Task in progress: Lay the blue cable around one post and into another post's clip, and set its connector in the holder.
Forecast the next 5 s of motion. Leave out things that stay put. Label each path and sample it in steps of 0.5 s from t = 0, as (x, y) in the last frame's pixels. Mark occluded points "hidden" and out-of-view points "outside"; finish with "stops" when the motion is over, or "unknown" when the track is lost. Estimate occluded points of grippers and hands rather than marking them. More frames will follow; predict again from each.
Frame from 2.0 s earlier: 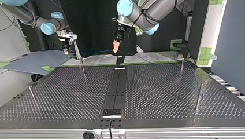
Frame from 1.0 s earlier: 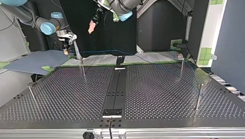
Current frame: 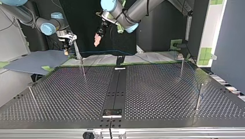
robot's left gripper: (98, 39) (98, 43) (97, 45) (101, 49) (102, 51) (104, 51) (106, 52) (102, 55) (100, 56) (99, 54) (102, 54)
robot's right gripper: (68, 52) (67, 52) (68, 52) (68, 52) (68, 52) (67, 52) (67, 52) (67, 52) (66, 52) (66, 53) (63, 55)

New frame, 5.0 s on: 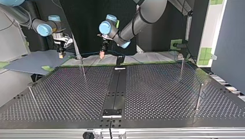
blue cable: (153, 68) (153, 70) (152, 71) (152, 72) (152, 71) (152, 72) stops
robot's left gripper: (102, 54) (103, 55) (104, 56) (102, 58) (102, 56) (103, 57) (104, 60) (103, 62) (104, 66) (102, 65) (99, 59)
robot's right gripper: (63, 55) (62, 57) (60, 57) (57, 58) (57, 58) (58, 57) (57, 59) (57, 60) (55, 61) (56, 61) (58, 61)

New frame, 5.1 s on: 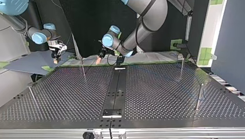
robot's left gripper: (99, 58) (100, 55) (95, 54) (94, 54) (94, 54) (94, 55) (94, 55) (94, 55) (95, 58) (103, 56) (107, 48)

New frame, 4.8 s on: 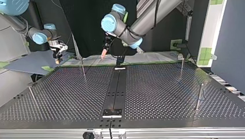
robot's left gripper: (105, 51) (110, 48) (121, 54) (137, 59) (156, 67) (172, 65) (182, 69) (192, 78) (201, 80) (197, 82) (197, 83)

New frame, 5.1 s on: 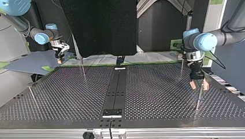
blue cable: (151, 71) (151, 71) (151, 71) (151, 72) (149, 73) (147, 76) (144, 77) (141, 79) (139, 79) (138, 79) (137, 79)
robot's left gripper: (198, 84) (202, 88) (197, 87) stops
robot's right gripper: (62, 61) (62, 61) (62, 61) (62, 61) (59, 63) (55, 65) (49, 68) (44, 76) (36, 76) (33, 75) (29, 79)

